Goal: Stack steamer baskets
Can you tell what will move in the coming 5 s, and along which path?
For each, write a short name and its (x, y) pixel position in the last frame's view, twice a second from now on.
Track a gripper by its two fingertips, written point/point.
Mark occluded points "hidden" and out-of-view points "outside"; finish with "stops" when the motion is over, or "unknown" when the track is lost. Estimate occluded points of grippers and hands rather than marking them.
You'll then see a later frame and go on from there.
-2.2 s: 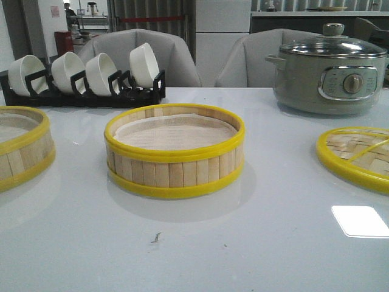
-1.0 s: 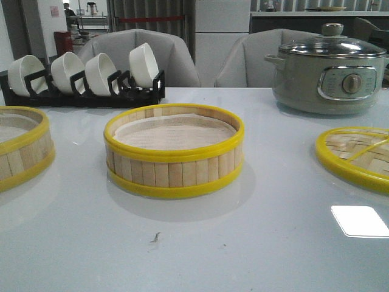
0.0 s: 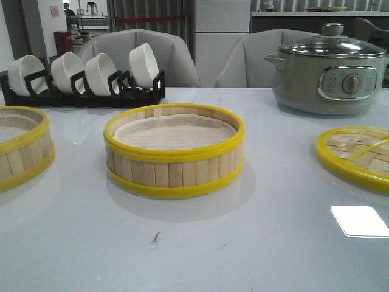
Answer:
bamboo steamer basket with yellow rims: (22, 148) (22, 148) (22, 148) (22, 148) (35, 124) (97, 91) (179, 97) (177, 107) (172, 108) (172, 113) (172, 117)
left gripper: outside (1, 101)/(30, 103) (11, 117)/(41, 120) (24, 137)/(54, 141) (61, 114)/(83, 118) (146, 74)/(159, 78) (236, 89)/(248, 92) (233, 107)/(245, 110) (227, 109)/(239, 113) (227, 116)/(239, 120) (218, 122)/(240, 126)

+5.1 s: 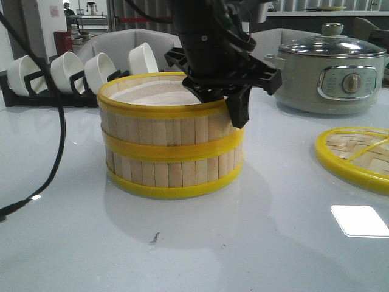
left gripper: (216, 122)/(240, 127) (217, 77)/(238, 83) (205, 15)/(219, 18) outside outside outside outside outside outside outside outside

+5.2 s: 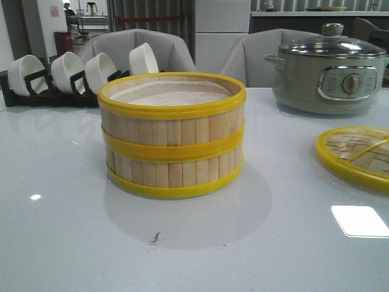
woven steamer lid with yellow rim: (360, 159) (360, 159) (360, 159) (360, 159) (360, 159) (360, 159) (360, 159) (332, 116) (286, 44) (186, 49) (180, 65)
right gripper: outside outside (383, 124)/(388, 124) (380, 134)/(388, 134) (380, 134)/(388, 134) (382, 136)/(388, 136) (383, 137)/(388, 137) (348, 93)/(356, 93) (286, 17)/(301, 17) (184, 20)/(201, 20) (176, 38)/(193, 38)

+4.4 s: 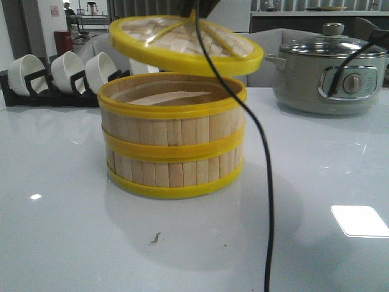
woven steamer lid with yellow rim: (187, 46) (181, 62) (176, 79) (172, 85) stops
right gripper: (185, 16)/(202, 17) (178, 35)/(194, 35) (170, 53)/(186, 53) (165, 59)/(182, 59) (165, 60)/(182, 60) outside outside outside outside outside outside

